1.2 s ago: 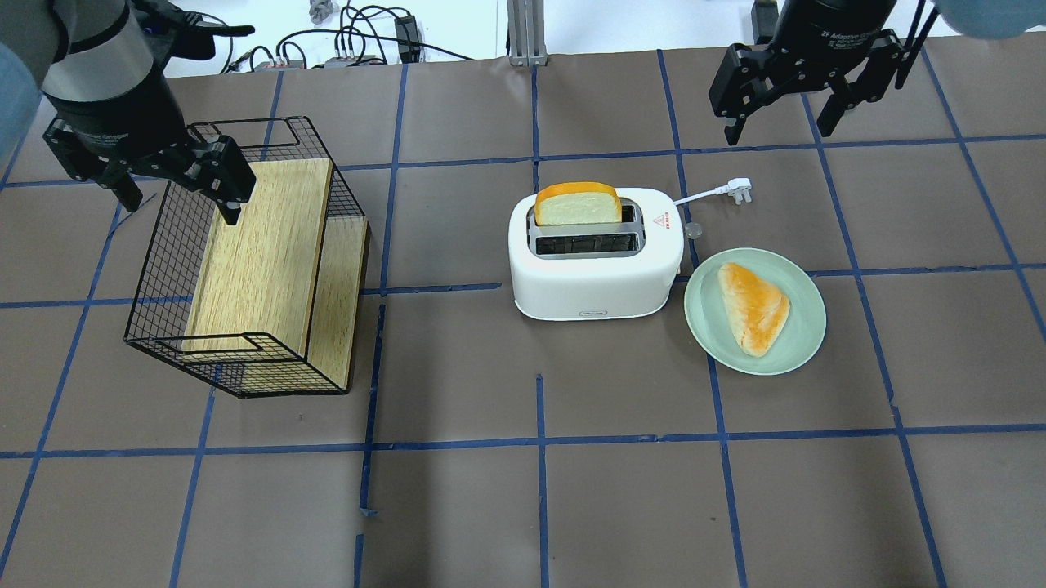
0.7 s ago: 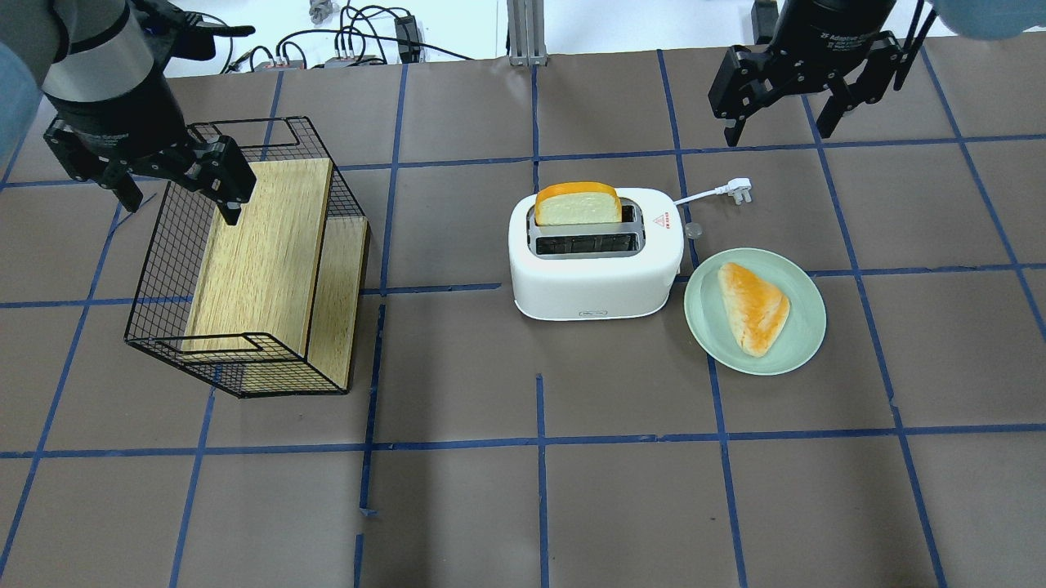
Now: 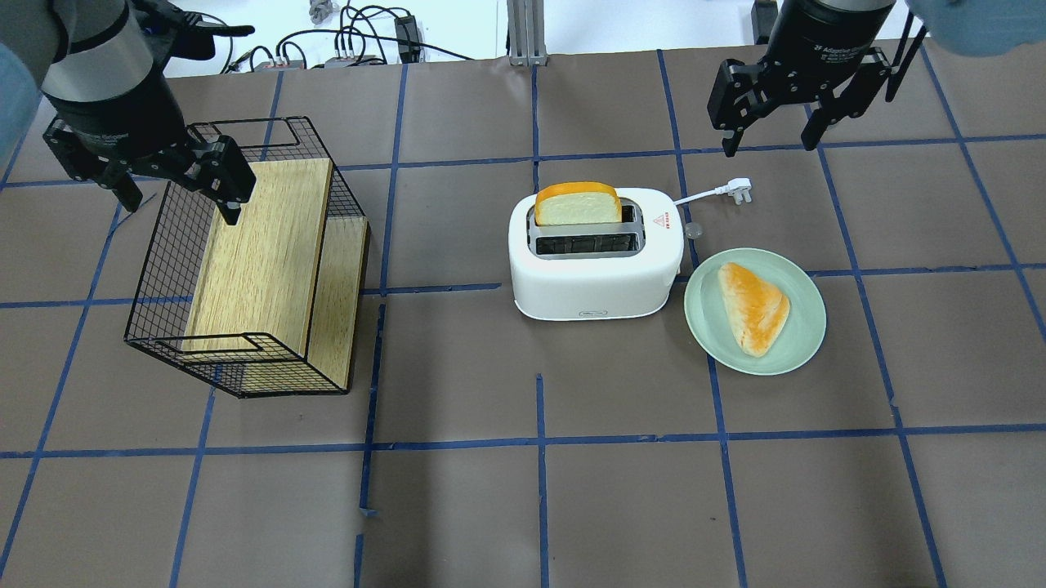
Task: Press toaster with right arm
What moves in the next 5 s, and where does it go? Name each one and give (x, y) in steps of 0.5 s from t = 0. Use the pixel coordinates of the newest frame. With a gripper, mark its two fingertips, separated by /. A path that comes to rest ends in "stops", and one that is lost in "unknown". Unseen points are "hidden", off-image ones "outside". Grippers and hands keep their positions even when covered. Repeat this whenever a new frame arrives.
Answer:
right gripper: (729, 155)/(809, 147) (748, 165)/(763, 160) (745, 174)/(750, 168) (735, 202)/(737, 195) (722, 231)/(724, 224) (714, 241)/(716, 234) (709, 242)/(711, 235) stops

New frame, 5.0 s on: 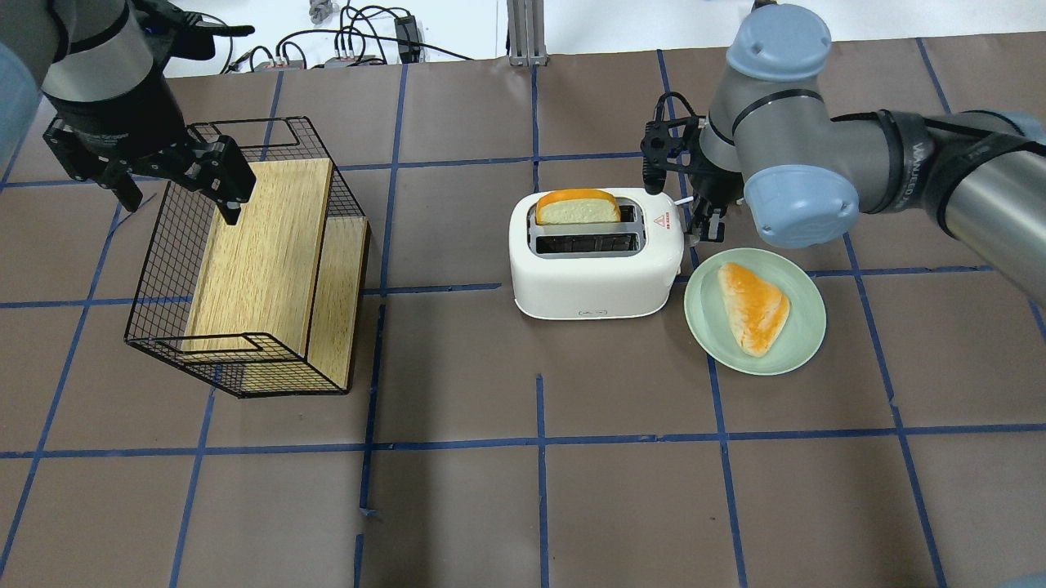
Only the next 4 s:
right gripper: (704, 242)/(706, 235) (713, 195)/(718, 190) (729, 161)/(735, 157) (745, 132)/(758, 129) (756, 115)/(800, 114) (755, 118)/(825, 117) (742, 135)/(837, 134) stops

